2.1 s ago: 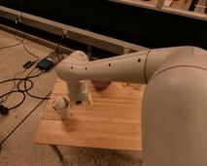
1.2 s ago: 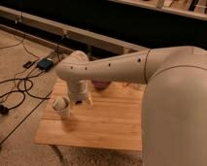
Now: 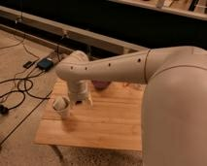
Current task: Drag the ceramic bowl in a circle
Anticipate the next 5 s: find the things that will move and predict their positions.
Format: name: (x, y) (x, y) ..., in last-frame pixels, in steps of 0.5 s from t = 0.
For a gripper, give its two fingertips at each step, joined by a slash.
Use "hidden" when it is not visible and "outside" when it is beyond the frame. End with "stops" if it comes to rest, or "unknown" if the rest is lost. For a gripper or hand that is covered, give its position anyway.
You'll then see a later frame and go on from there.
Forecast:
robot's right gripper: (72, 109)/(92, 107) (72, 109)/(92, 107) (75, 99)/(93, 99) (83, 89)/(99, 93) (90, 86)/(104, 91) (94, 84)/(106, 91) (99, 85)/(111, 93) (102, 86)/(114, 94) (102, 86)/(113, 94) (102, 86)/(113, 94) (106, 89)/(109, 91)

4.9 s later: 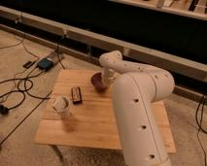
purple ceramic bowl: (102, 82) (100, 82) (100, 87) (99, 93) (99, 98) (108, 99) (112, 99) (113, 95) (115, 87) (104, 86) (96, 91)
robot's right gripper: (105, 89)/(110, 92) (107, 90)/(108, 90) (107, 93)/(108, 94) (104, 101)/(105, 101) (109, 108)/(110, 108) (117, 109)/(118, 110) (120, 109)/(121, 109) (121, 104)/(122, 105) (124, 92)/(125, 93) (114, 90)/(115, 90) (105, 94)/(106, 94)

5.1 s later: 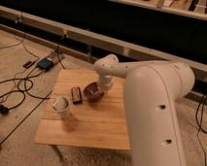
purple ceramic bowl: (94, 92) (100, 97) (110, 99) (109, 98) (109, 98) (113, 95) (117, 91) (116, 88) (115, 87) (114, 86) (116, 89)
robot's right gripper: (104, 95)/(105, 96) (109, 102)/(110, 103) (118, 106)/(119, 106) (118, 106)/(119, 106) (118, 106)/(119, 106) (123, 99)/(124, 100) (126, 97)/(127, 97) (122, 91)/(123, 92) (118, 88)/(127, 95) (116, 85)/(130, 97) (116, 85)/(130, 97)

